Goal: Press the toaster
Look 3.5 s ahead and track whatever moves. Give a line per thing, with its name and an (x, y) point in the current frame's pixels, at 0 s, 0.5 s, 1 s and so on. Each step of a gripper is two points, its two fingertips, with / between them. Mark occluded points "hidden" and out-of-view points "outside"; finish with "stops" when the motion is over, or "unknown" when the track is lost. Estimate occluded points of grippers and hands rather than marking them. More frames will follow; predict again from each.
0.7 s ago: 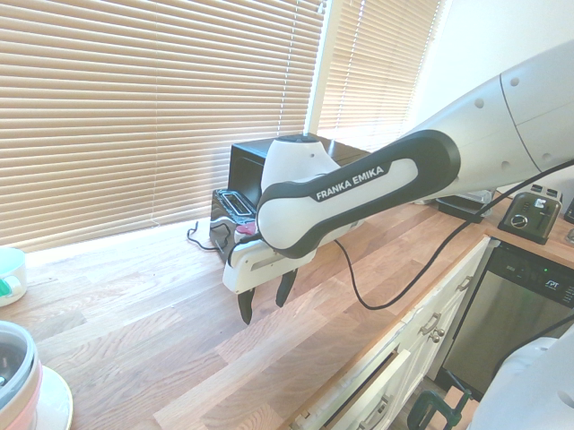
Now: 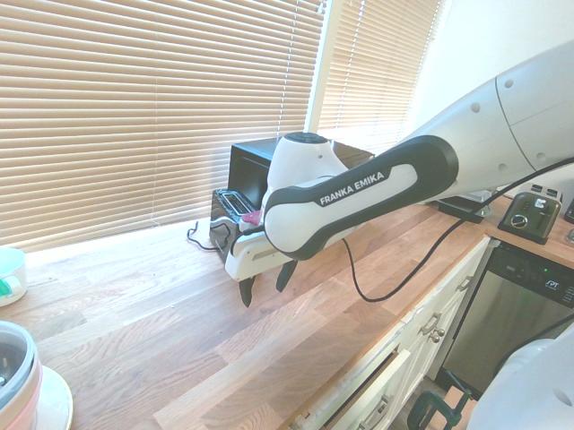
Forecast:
Franka robot gripper: (248, 306)/(280, 291) (242, 272)/(273, 260) (236, 238)/(267, 228) (231, 224)/(262, 215) (236, 224)/(260, 217) (244, 223)/(255, 219) (250, 226)/(253, 224) (252, 229)/(255, 228)

